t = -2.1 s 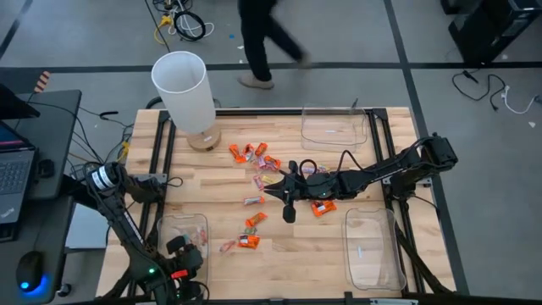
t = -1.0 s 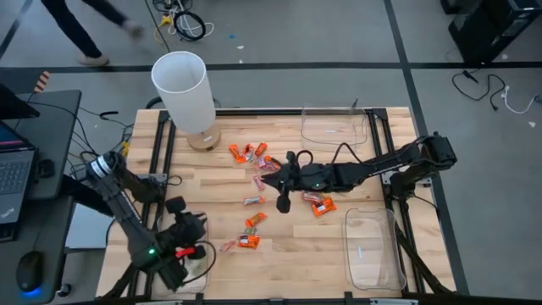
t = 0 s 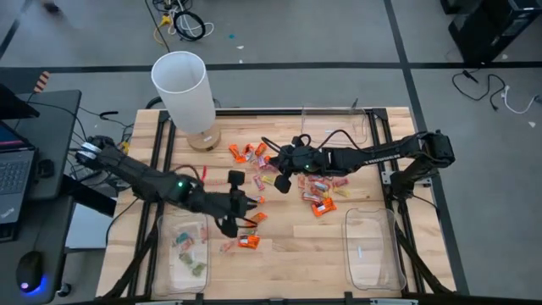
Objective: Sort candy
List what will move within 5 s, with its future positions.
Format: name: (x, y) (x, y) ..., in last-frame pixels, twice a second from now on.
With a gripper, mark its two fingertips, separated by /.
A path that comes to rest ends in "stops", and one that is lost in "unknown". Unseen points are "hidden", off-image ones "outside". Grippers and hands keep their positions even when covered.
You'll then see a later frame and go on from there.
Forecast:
pink candy in clear wrapper: (259, 167) (259, 167) (259, 167) hidden hidden hidden hidden hidden (240, 175) (233, 180) (235, 180)
robot's left gripper: (257, 201)/(257, 204) (243, 192)/(243, 195) (224, 180)/(224, 183) (210, 167)/(210, 170) (201, 159)/(202, 162) (201, 159)/(202, 162) (205, 163)/(206, 166) (207, 165)/(208, 167) (215, 170)/(215, 172) (224, 182)/(226, 189) (227, 179)/(229, 188)
robot's right gripper: (269, 163)/(270, 161) (267, 165)/(268, 163) (257, 169)/(258, 165) (247, 171)/(248, 167) (252, 169)/(254, 163) (256, 171)/(258, 165) (259, 169)/(260, 166) (256, 172)/(256, 172) (245, 179)/(245, 179) (238, 183)/(238, 183) (238, 184)/(238, 184)

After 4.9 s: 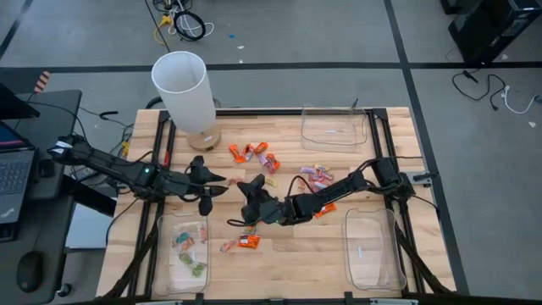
pink candy in clear wrapper: (235, 180) (235, 179) (235, 177) (218, 199) (190, 245) (183, 255) hidden hidden hidden hidden hidden
robot's left gripper: (226, 180)/(228, 189) (228, 182)/(229, 184) (229, 179)/(229, 179) (212, 200)/(212, 200) (188, 239)/(188, 239) (171, 254)/(171, 254) (172, 266)/(172, 266) (174, 264)/(174, 265) (174, 264)/(174, 265) (175, 262)/(175, 267) (181, 266)/(181, 271)
robot's right gripper: (239, 184)/(239, 184) (238, 183)/(238, 183) (239, 182)/(240, 180) (253, 178)/(254, 174) (255, 174)/(257, 171) (253, 175)/(254, 172) (250, 176)/(252, 173) (249, 177)/(251, 173) (249, 177)/(251, 173) (247, 178)/(249, 174) (245, 174)/(247, 170)

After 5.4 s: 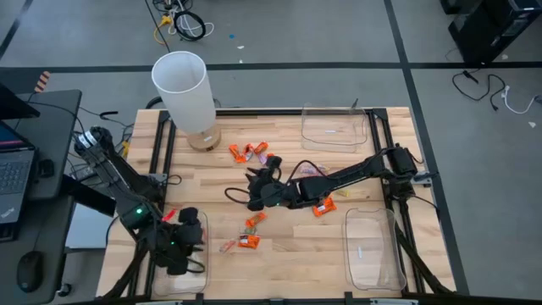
robot's left gripper: (204, 244)/(203, 250) (222, 213)/(222, 219) (225, 202)/(226, 207) (221, 213)/(221, 219) (214, 222)/(214, 229) stops
robot's right gripper: (247, 174)/(249, 169) (240, 210)/(239, 205) (239, 228)/(238, 222) (235, 235)/(234, 230) (232, 242)/(231, 236) (234, 244)/(233, 235) (233, 248)/(232, 239) stops

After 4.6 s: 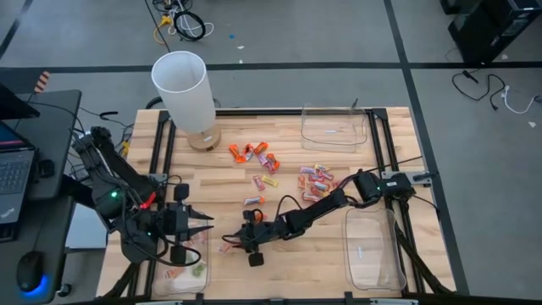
red candy in clear wrapper: (225, 247) (226, 246) (228, 246) (235, 233) (239, 226) (240, 225) (240, 225) (240, 225) (240, 225) (240, 225) (235, 230)
narrow orange candy bar: (256, 219) (256, 219) (256, 218) (263, 206) (264, 206) (264, 206) (264, 206) (264, 206) (264, 206) (264, 206) hidden
robot's left gripper: (214, 219)/(213, 226) (214, 219)/(213, 226) (214, 219)/(213, 226) (214, 219)/(213, 226) (214, 219)/(213, 226) (213, 219)/(213, 226) (213, 219)/(213, 226) (214, 219)/(213, 226) (214, 220)/(214, 227) (214, 220)/(214, 227) (219, 229)/(218, 236)
robot's right gripper: (234, 247)/(233, 239) (235, 244)/(235, 240) (233, 239)/(233, 239) (238, 230)/(238, 229) (245, 230)/(245, 223) (243, 226)/(243, 218) (243, 228)/(243, 220) (244, 227)/(244, 219) (243, 226)/(243, 219) (243, 223)/(243, 223) (238, 229)/(238, 229)

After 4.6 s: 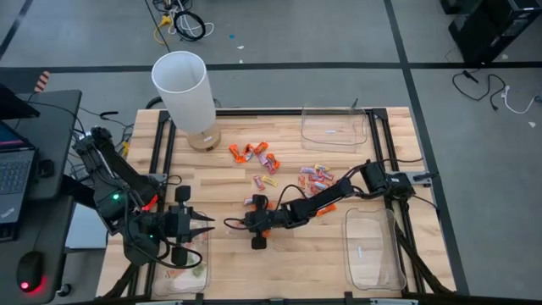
red candy in clear wrapper: (240, 225) (234, 231) (228, 237) (225, 237) (224, 236) (222, 235) (221, 234) (221, 234) hidden hidden hidden
robot's left gripper: (214, 220)/(214, 227) (221, 232)/(220, 239) (222, 243)/(221, 249) (217, 241)/(216, 249) (218, 236)/(217, 246) (217, 233)/(216, 243) (218, 231)/(217, 241) (218, 231)/(218, 241) (218, 232)/(218, 238) (218, 235)/(218, 235) (196, 236)/(196, 236)
robot's right gripper: (241, 223)/(241, 223) (237, 233)/(237, 233) (232, 238)/(232, 238) (230, 234)/(230, 234) (228, 232)/(228, 232) (227, 231)/(227, 231) (227, 231)/(227, 231) (226, 231)/(226, 231) (226, 230)/(226, 230) (226, 230)/(226, 228) (225, 226)/(225, 223)

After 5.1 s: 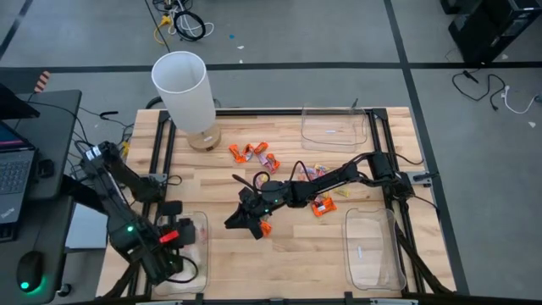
robot's left gripper: (189, 233)/(189, 233) (183, 233)/(183, 233) (186, 231)/(186, 231) (185, 228)/(185, 229) (182, 226)/(185, 232) (181, 223)/(185, 233) (189, 229)/(191, 240) (199, 221)/(201, 233) stops
robot's right gripper: (225, 226)/(225, 223) (225, 226)/(225, 223) (225, 226)/(225, 223) (225, 226)/(225, 223) (225, 226)/(225, 223) (225, 226)/(225, 223) (226, 227)/(225, 224) (251, 214)/(251, 210) (265, 215)/(264, 212) (264, 219)/(264, 213) (263, 219)/(263, 213)

